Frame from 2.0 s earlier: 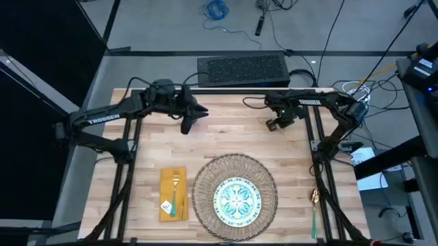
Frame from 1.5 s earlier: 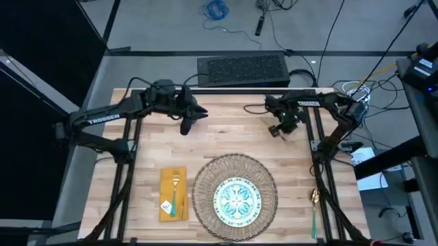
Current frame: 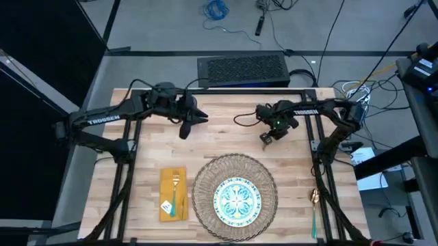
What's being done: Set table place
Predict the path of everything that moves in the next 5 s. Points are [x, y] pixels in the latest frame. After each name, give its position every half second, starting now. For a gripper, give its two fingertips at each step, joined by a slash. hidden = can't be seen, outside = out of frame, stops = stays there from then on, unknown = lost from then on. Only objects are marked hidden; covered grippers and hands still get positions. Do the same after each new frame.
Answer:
gold knife: [272, 130] [269, 127] [266, 125] [268, 126] [269, 127] [271, 129] [268, 158] [273, 186] [277, 194] [279, 197] [281, 198]
right gripper: [270, 130]/[273, 131] [269, 129]/[271, 128] [268, 128]/[270, 124] [268, 128]/[271, 125] [268, 128]/[271, 126] [270, 130]/[273, 127] [267, 160]/[270, 158] [272, 188]/[275, 186] [275, 195]/[279, 194] [278, 198]/[281, 198] [279, 199]/[283, 199]

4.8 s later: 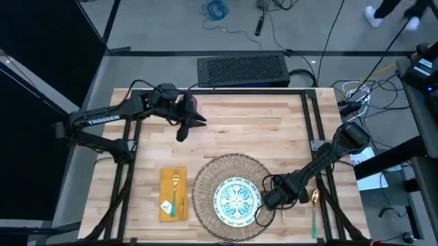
left gripper: [207, 120]/[207, 125] [207, 121]/[206, 125] [207, 121]/[206, 125] [206, 123]/[205, 127] [207, 122]/[206, 126] [210, 123]/[209, 127] [215, 128]/[215, 133] [217, 133]/[217, 138] [218, 135]/[218, 139] [218, 137]/[218, 141] [217, 138]/[217, 143]
right gripper: [279, 199]/[283, 199] [279, 199]/[284, 199] [279, 199]/[285, 199] [287, 200]/[294, 201] [299, 204]/[307, 207] [309, 208]/[317, 211] [312, 211]/[320, 213] [312, 213]/[320, 215] [311, 217]/[318, 217] [311, 219]/[315, 219] [308, 218]/[314, 218]

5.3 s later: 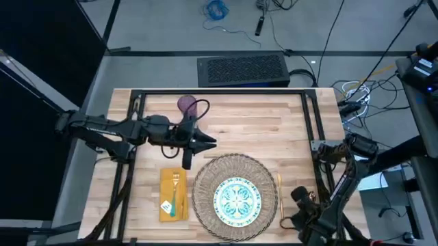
left gripper: [217, 141]/[217, 146] [216, 146]/[216, 152] [214, 152]/[213, 158] [212, 159]/[211, 163] [214, 150]/[213, 155] [216, 142]/[216, 147] [218, 143]/[218, 148] [221, 146]/[221, 152] [222, 149]/[222, 154] [222, 151]/[221, 156] [221, 153]/[220, 159]

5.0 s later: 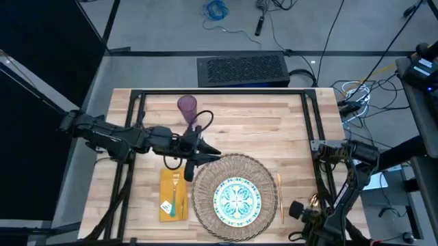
gold spoon with teal handle: [309, 217] [295, 210] [281, 203] [284, 213] [294, 200] stops
left gripper: [221, 153]/[220, 159] [220, 159]/[219, 164] [218, 164]/[218, 170] [216, 174]/[215, 179] [219, 163]/[218, 169] [219, 157]/[219, 163] [220, 156]/[220, 161] [220, 157]/[219, 162] [220, 158]/[219, 164] [219, 159]/[218, 165] [211, 163]/[210, 169]
right gripper: [306, 219]/[309, 220] [293, 210]/[294, 213] [279, 201]/[279, 205] [281, 213]/[284, 216] [292, 204]/[296, 204] [291, 204]/[295, 204] [291, 203]/[295, 203] [290, 203]/[296, 203] [290, 202]/[296, 202] [289, 200]/[297, 201] [292, 196]/[300, 198]

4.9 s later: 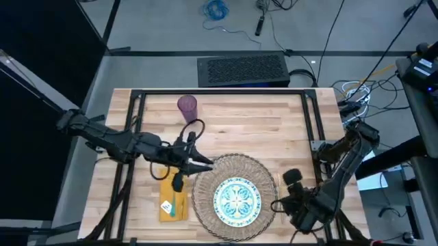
purple cup: [188, 109] [188, 109] [188, 109] [188, 109] [188, 109] [188, 109] [189, 109] [191, 109] [195, 108] [199, 107] [202, 107]
left gripper: [214, 163]/[213, 169] [198, 162]/[198, 167] [190, 154]/[190, 159] [187, 111]/[189, 114] [182, 104]/[185, 105] [181, 102]/[186, 102] [181, 102]/[185, 102] [183, 102]/[186, 102] [187, 103]/[190, 102] [190, 104]/[193, 103] [191, 104]/[194, 103]
right gripper: [291, 197]/[299, 199] [296, 193]/[304, 195] [229, 150]/[231, 143] [235, 89]/[238, 83] [228, 89]/[230, 83] [226, 87]/[228, 81] [227, 87]/[229, 80] stops

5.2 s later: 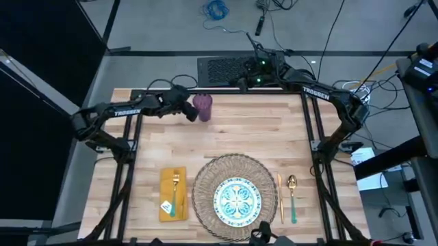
purple cup: [203, 107] [205, 108] [206, 109] [206, 109] [206, 109] [207, 109] [209, 109] [215, 113] [234, 114] [266, 122] [283, 142]
left gripper: [192, 104]/[194, 103] [192, 106]/[196, 103] [187, 109]/[194, 104] [181, 111]/[188, 105] [179, 110]/[186, 104] stops
right gripper: [230, 85]/[232, 79] [230, 85]/[232, 79] [227, 87]/[230, 81] [218, 92]/[221, 86] [212, 97]/[217, 94] [211, 101]/[218, 102] [214, 106]/[218, 107] [222, 110]/[225, 111] [239, 111]/[242, 112] [272, 119]/[276, 120] [288, 139]/[292, 140]

